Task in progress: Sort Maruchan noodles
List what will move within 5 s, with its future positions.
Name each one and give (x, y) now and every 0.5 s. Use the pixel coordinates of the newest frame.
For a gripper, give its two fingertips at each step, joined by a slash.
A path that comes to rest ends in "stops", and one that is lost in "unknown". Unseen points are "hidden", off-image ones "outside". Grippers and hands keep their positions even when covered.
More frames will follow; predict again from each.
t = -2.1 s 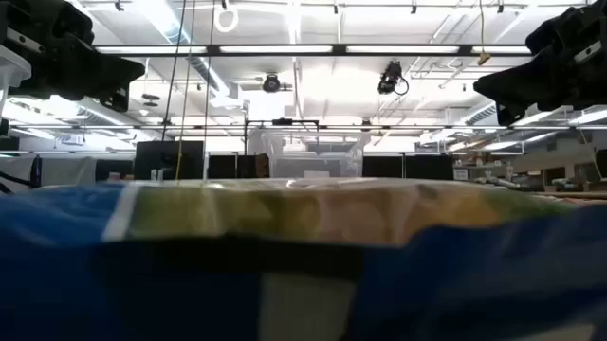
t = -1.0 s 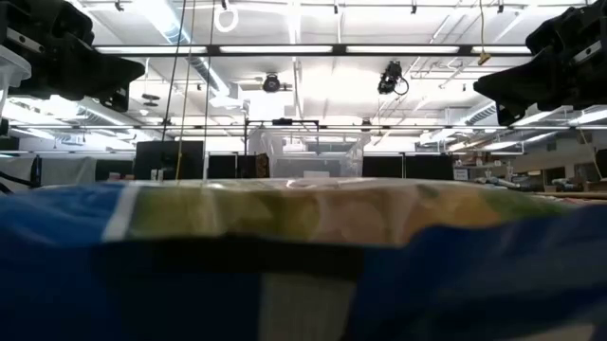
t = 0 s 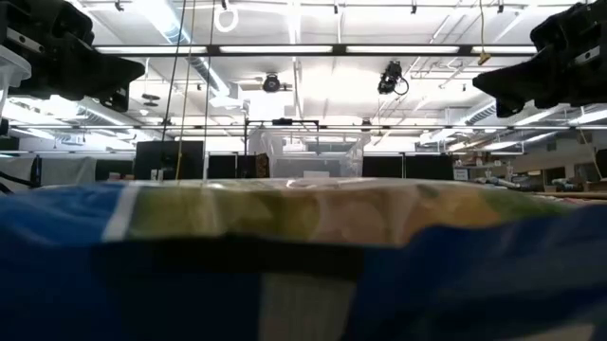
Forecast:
robot's left gripper: (144, 72)/(143, 71) (144, 72)/(143, 71) (144, 60)/(143, 59) (139, 28)/(138, 27) (152, 3)/(151, 2) (159, 1)/outside outside outside (216, 24)/(210, 17) (325, 61)/(317, 49) (384, 95)/(385, 91)
robot's right gripper: (476, 80)/(472, 83) (469, 57)/(466, 62) (437, 76)/(437, 77) (426, 124)/(426, 126) (442, 162)/(441, 161) (498, 197)/(492, 192) (509, 221)/(502, 214) (490, 191)/(489, 191) (443, 97)/(443, 97) (415, 81)/(415, 81) (403, 97)/(403, 97)

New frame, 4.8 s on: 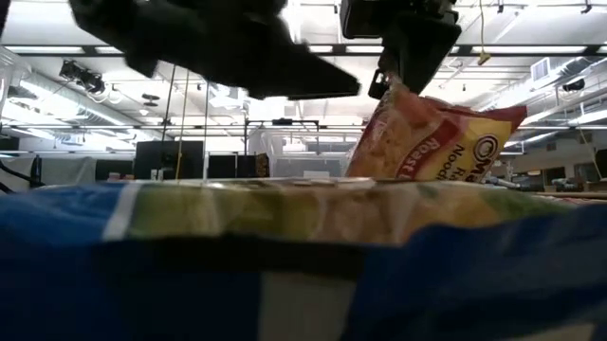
red and yellow Maruchan noodle packet: (430, 152) (416, 151) (414, 149) (399, 139) (384, 130) (380, 124) (382, 120) (351, 27) (316, 88) (316, 124) (319, 137)
robot's left gripper: (363, 90)/(360, 86) (401, 109)/(403, 107) (394, 123)/(395, 124) (384, 120)/(388, 118) (381, 98)/(386, 95) (383, 75)/(388, 70) (359, 70)/(364, 64) (222, 54)/(215, 39) (175, 78)/(173, 75) (210, 64)/(207, 52) (228, 94)/(231, 86)
robot's right gripper: (410, 98)/(410, 98) (395, 96)/(394, 97) (391, 65)/(386, 74) (425, 65)/(415, 75) (402, 116)/(386, 120) (395, 132)/(387, 133) (404, 127)/(398, 129) (357, 34)/(357, 37) (326, 94)/(327, 95) (324, 128)/(324, 130) (328, 140)/(328, 141)

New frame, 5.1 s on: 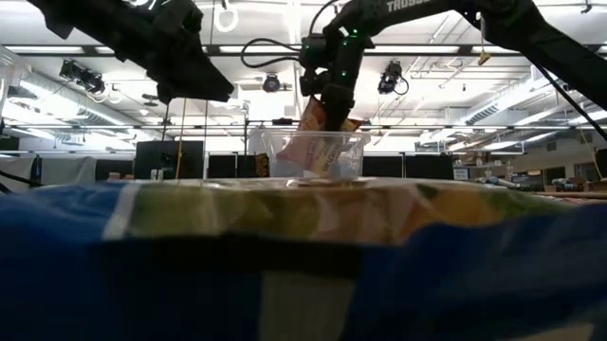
red and yellow Maruchan noodle packet: (320, 139) (317, 159) (321, 167) stops
robot's left gripper: (229, 98)/(233, 90) (230, 99)/(233, 91) (228, 101)/(231, 93) (227, 102)/(230, 95) (227, 102)/(230, 95) (227, 102)/(230, 95) (227, 102)/(230, 95) (227, 102)/(230, 94) (228, 100)/(231, 92) (234, 88)/(235, 79) (236, 85)/(236, 76)
robot's right gripper: (326, 140)/(326, 141) (321, 168)/(320, 169) (329, 178)/(327, 180) (332, 171)/(329, 175) (321, 156)/(318, 164) (317, 158)/(316, 162) (318, 152)/(317, 156) (316, 148)/(315, 154) (321, 82)/(320, 90) (393, 15)/(391, 33) (600, 128)/(579, 127)

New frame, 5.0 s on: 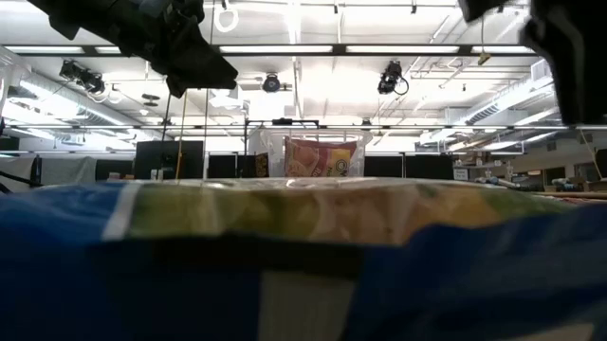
red and white Maruchan noodle packet: hidden hidden hidden hidden hidden hidden (460, 218) (380, 99) (348, 96) (332, 131) (317, 165)
robot's left gripper: (236, 85)/(236, 76) (239, 80)/(239, 71) (239, 80)/(239, 71) (239, 80)/(239, 71) (239, 80)/(239, 71) (239, 80)/(239, 71) (239, 80)/(239, 71) (230, 47)/(226, 33) (231, 36)/(225, 22) stops
robot's right gripper: (600, 128)/(579, 127) outside/(587, 202) (582, 233)/(549, 213) (520, 233)/(504, 220) (529, 225)/(495, 199) (498, 234)/(475, 210) (463, 205)/(461, 202) (385, 59)/(385, 59) (324, 61)/(324, 61) (315, 111)/(315, 111) (313, 158)/(313, 158)

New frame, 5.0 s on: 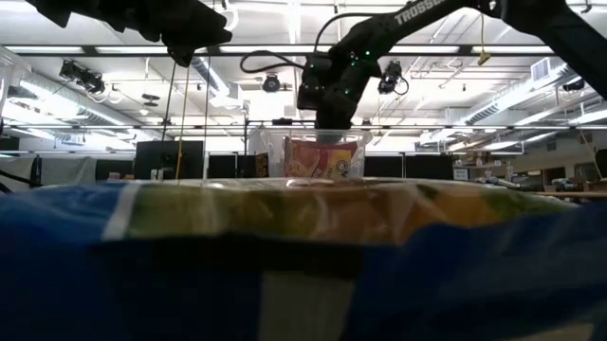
robot's right gripper: (313, 158)/(313, 158) (311, 156)/(311, 158) (314, 110)/(314, 114) (422, 68)/(424, 72) (512, 160)/(521, 156) (518, 204)/(544, 191) (510, 215)/(531, 206) (516, 212)/(525, 208) (465, 148)/(466, 155) (434, 135)/(432, 138) (531, 170)/(522, 160)

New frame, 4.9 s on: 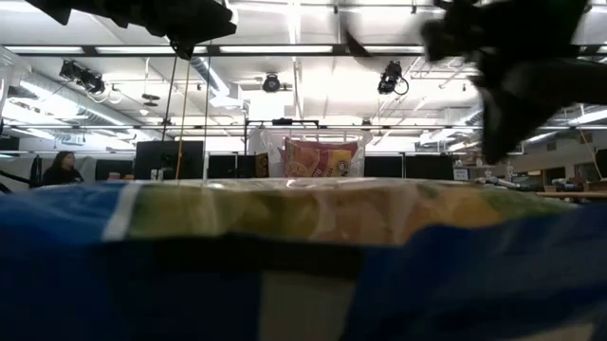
robot's right gripper: (498, 163)/(491, 154) (565, 217)/(555, 206) (460, 191)/(454, 181) (481, 207)/(474, 198) (422, 177)/(411, 174) (457, 185)/(430, 164) (441, 214)/(413, 180) (431, 196)/(400, 166) (438, 238)/(410, 205) (408, 223)/(397, 200) (394, 198)/(393, 196)

